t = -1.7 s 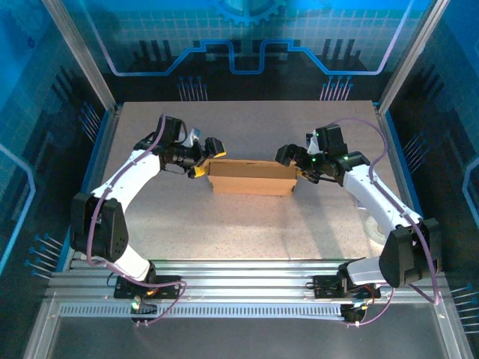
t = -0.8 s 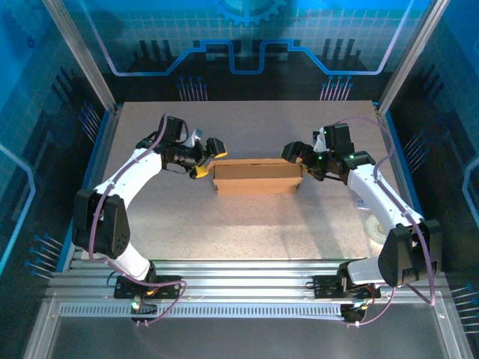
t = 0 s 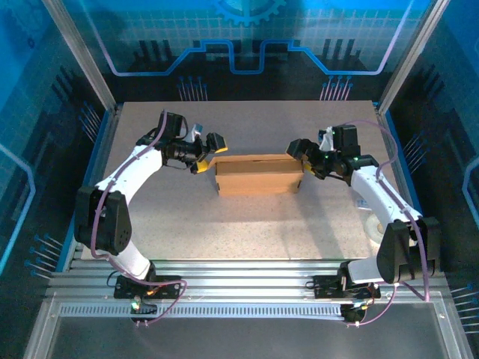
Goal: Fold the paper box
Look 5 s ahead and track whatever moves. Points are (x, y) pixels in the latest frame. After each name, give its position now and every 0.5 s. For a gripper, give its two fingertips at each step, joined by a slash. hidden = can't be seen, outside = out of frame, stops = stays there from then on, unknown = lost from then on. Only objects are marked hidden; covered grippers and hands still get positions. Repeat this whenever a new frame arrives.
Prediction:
robot's left gripper: (211, 164)/(226, 149) (212, 162)/(227, 147) (201, 158)/(217, 148) (206, 166)/(219, 165) (205, 160)/(217, 160) (209, 160)/(217, 160) (213, 160)/(216, 160) stops
robot's right gripper: (288, 151)/(304, 165) (292, 150)/(307, 164) (303, 152)/(318, 160) (297, 159)/(311, 158) (300, 163)/(315, 160) (299, 163)/(311, 160) (300, 163)/(307, 161) (303, 162)/(304, 161) stops

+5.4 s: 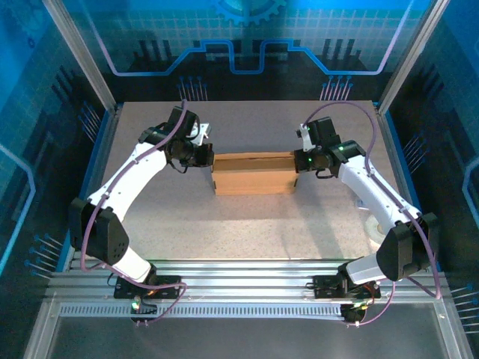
robot's left gripper: (211, 162)/(212, 162) (212, 167)/(212, 167) (211, 170)/(214, 170) (210, 169)/(218, 168) (213, 158)/(218, 157) (216, 156)/(220, 155) (216, 162)/(220, 161) (217, 168)/(221, 167) (217, 169)/(220, 168) (216, 169)/(220, 168) (205, 154)/(226, 156)
robot's right gripper: (299, 161)/(299, 161) (298, 165)/(299, 165) (295, 169)/(301, 168) (300, 158)/(305, 158) (295, 157)/(296, 157) (294, 157)/(294, 157) (294, 161)/(294, 161) (294, 164)/(294, 164) (293, 164)/(293, 164) (291, 164)/(293, 164) (262, 157)/(281, 143)

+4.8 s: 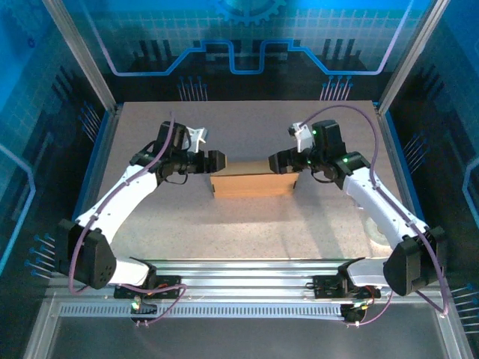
robot's left gripper: (211, 163)/(226, 162) (203, 157)/(222, 163) (206, 159)/(222, 169) (207, 160)/(223, 169) (208, 160)/(223, 170) (207, 160)/(223, 169) (209, 165)/(225, 171) (212, 166)/(228, 170) (215, 168)/(231, 172) stops
robot's right gripper: (271, 160)/(292, 153) (251, 166)/(267, 147) (247, 177)/(258, 157) (246, 180)/(256, 162) (246, 183)/(254, 167) (248, 184)/(255, 172) (251, 176)/(260, 170) (257, 172)/(266, 174) (258, 171)/(265, 176) (256, 171)/(263, 177) (258, 172)/(269, 180)

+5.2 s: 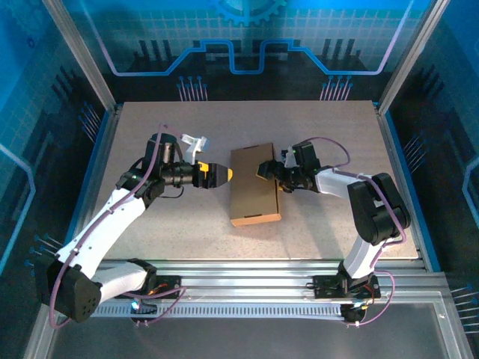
robot's left gripper: (215, 170)/(231, 173) (216, 170)/(232, 174) (215, 172)/(232, 175) (215, 172)/(231, 175) (209, 169)/(228, 172) (170, 164)/(193, 160) (155, 167)/(181, 165) (159, 164)/(184, 166) stops
robot's right gripper: (258, 174)/(271, 183) (260, 178)/(276, 187) (260, 174)/(279, 181) (259, 170)/(278, 176) (265, 163)/(285, 167) (283, 159)/(306, 158) (299, 167)/(325, 166) (304, 168)/(330, 167) (309, 168)/(336, 166) stops

